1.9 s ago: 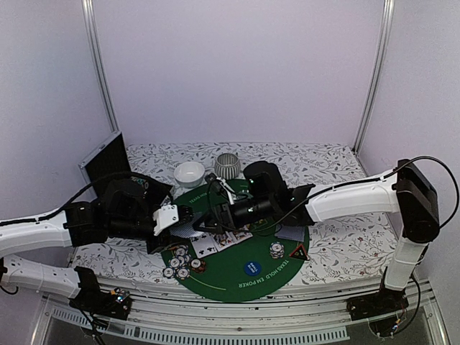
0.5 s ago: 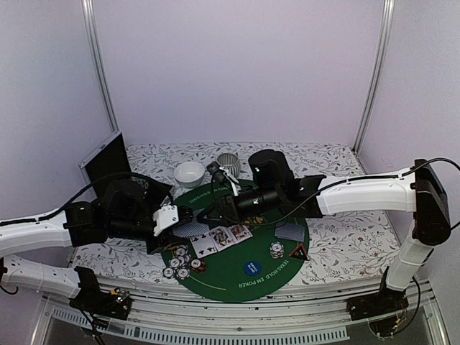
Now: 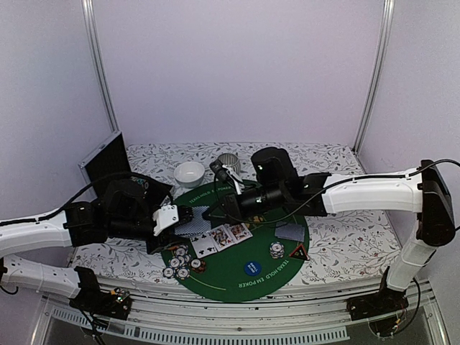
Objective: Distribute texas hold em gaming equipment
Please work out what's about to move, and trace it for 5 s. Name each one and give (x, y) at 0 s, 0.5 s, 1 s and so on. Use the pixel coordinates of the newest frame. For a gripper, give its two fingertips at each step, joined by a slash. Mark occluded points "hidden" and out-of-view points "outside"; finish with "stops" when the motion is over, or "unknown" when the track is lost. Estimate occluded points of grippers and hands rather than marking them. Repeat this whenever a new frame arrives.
blue-backed playing card: (194, 221) (201, 210) (234, 195) (253, 192) (261, 198) (261, 207) (258, 201) (256, 198) (255, 207) (255, 215) (253, 218)
robot's right gripper: (204, 217)/(204, 216) (213, 208)/(214, 208) (250, 187)/(250, 187) (264, 191)/(264, 191) (269, 197)/(270, 197) (268, 206)/(269, 206) (262, 202)/(262, 202) (262, 193)/(262, 192) (265, 210)/(266, 210) (260, 219)/(260, 220) (256, 221)/(259, 225)

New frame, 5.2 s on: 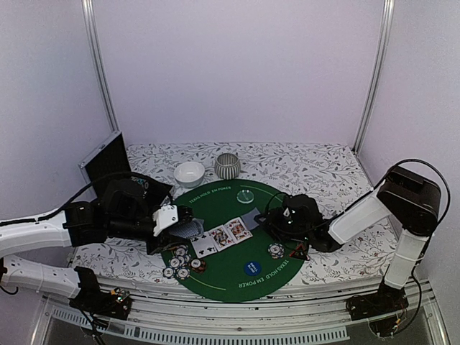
blue-backed playing card: (185, 229) (185, 229) (185, 229) (185, 229) (185, 229) (186, 228) (187, 227) (195, 221) (217, 207) (265, 184) (269, 203)
robot's right gripper: (255, 218)/(259, 224) (258, 212)/(268, 224) (204, 208)/(216, 196) (183, 233)/(194, 216) (188, 228)/(200, 216) (194, 227)/(205, 216) (194, 220)/(200, 211) (199, 214)/(199, 214) (225, 202)/(225, 202) (284, 190)/(284, 190) (281, 210)/(281, 210)

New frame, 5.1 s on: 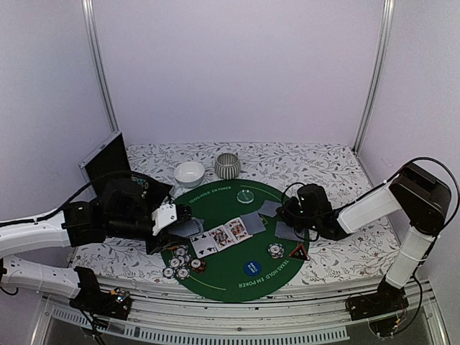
deck of blue-backed cards: (185, 228) (184, 227) (184, 227) (183, 226) (183, 226) (183, 226) (183, 226) (185, 224) (187, 221) (201, 218) (292, 206)
robot's left gripper: (187, 229)/(189, 241) (187, 229)/(189, 240) (187, 228)/(189, 240) (187, 228)/(188, 240) (187, 228)/(188, 240) (187, 228)/(188, 240) (187, 228)/(188, 240) (187, 228)/(189, 240) (187, 228)/(188, 240) (180, 205)/(189, 240) (176, 197)/(187, 233)
robot's right gripper: (277, 210)/(277, 210) (272, 206)/(276, 211) (270, 204)/(279, 215) (269, 190)/(281, 192) (271, 212)/(279, 211) (270, 214)/(276, 213) (267, 202)/(278, 200) (194, 218)/(202, 207) (183, 225)/(187, 220) (215, 207)/(216, 206) (334, 194)/(335, 195)

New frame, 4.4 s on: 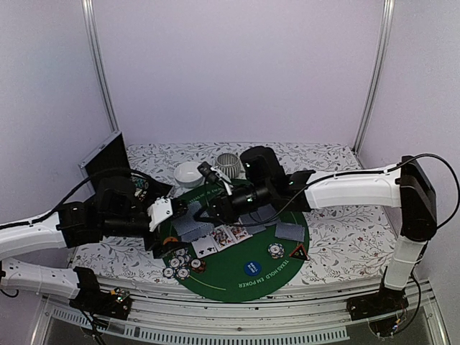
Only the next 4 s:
deck of blue-backed cards: (188, 219) (280, 208) (334, 206) (327, 214) stops
robot's left gripper: (183, 211)/(190, 246) (176, 198)/(187, 233) (176, 197)/(187, 233) (176, 197)/(187, 233) (175, 195)/(187, 231) (113, 156)/(141, 163) (87, 176)/(112, 170) (92, 171)/(117, 168) (105, 180)/(130, 181)
robot's right gripper: (196, 217)/(197, 216) (321, 188)/(322, 189) (337, 205)/(339, 208) (336, 210)/(341, 218) (352, 184)/(367, 200) (370, 166)/(390, 171) (360, 188)/(382, 191) (350, 178)/(372, 176) (346, 179)/(367, 175)

